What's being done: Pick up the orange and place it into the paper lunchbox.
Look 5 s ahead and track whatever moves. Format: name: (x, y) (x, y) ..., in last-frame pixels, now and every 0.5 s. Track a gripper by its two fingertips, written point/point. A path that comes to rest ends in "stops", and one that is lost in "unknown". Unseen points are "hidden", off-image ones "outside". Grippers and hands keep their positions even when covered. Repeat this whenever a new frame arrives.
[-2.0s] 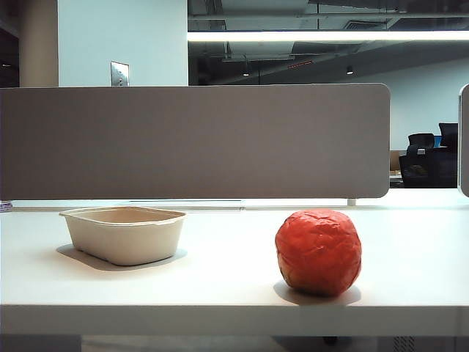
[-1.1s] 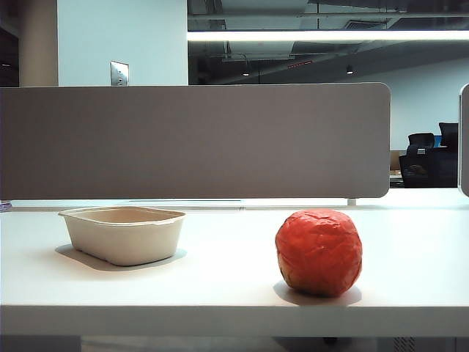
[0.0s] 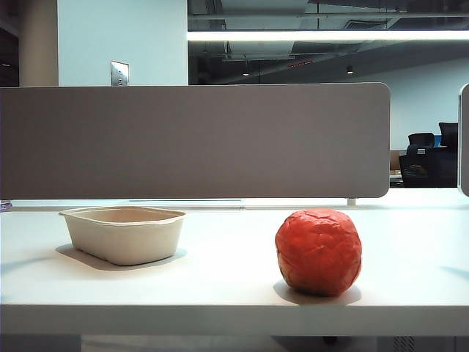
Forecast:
wrinkled red-orange fruit: (318, 253) (318, 253) (318, 253) (318, 253) (320, 252) (320, 252) (320, 251) (322, 237) (306, 244) (299, 242) (304, 243)
robot's right gripper: outside outside (359, 139)/(360, 139) (317, 245)/(318, 245) (327, 214)/(328, 214) (328, 183)/(330, 183) (333, 254)/(334, 255) (302, 241)/(304, 241) (286, 215)/(287, 216) (293, 208)/(295, 208) (293, 198)/(295, 198)

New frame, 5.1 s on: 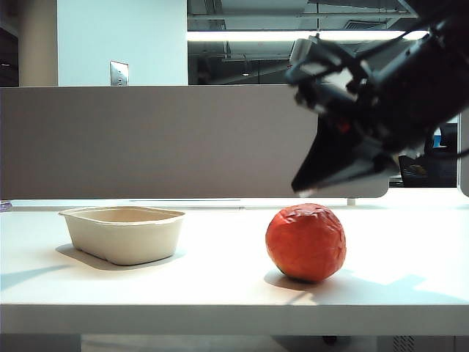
wrinkled red-orange fruit: (306, 243) (313, 243) (306, 220) (247, 202) (126, 203) (113, 225) stops
robot's left gripper: outside outside outside outside outside outside outside (39, 9)/(40, 9) (8, 38)/(9, 37) outside outside
robot's right gripper: (291, 189)/(293, 189) (271, 220)/(329, 221) (277, 251)/(325, 248) (225, 152)/(269, 159) (100, 173)/(142, 178) (73, 196)/(129, 200) (222, 82)/(224, 83) outside outside outside outside

